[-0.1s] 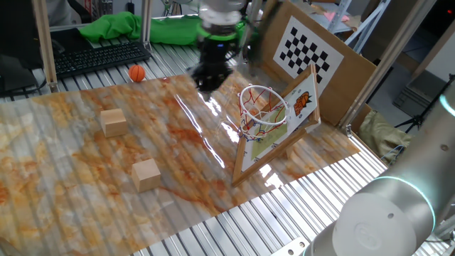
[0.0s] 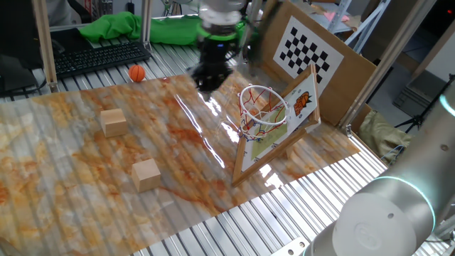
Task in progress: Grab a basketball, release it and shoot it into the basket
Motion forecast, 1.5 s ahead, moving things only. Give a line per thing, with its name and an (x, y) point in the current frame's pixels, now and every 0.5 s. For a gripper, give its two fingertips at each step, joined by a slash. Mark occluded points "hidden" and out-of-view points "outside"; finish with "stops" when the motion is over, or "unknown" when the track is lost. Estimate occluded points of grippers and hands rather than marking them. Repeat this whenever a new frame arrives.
gripper: (204, 101)/(204, 101) (190, 113)/(190, 113) (189, 118)/(189, 118) (189, 119)/(189, 119)

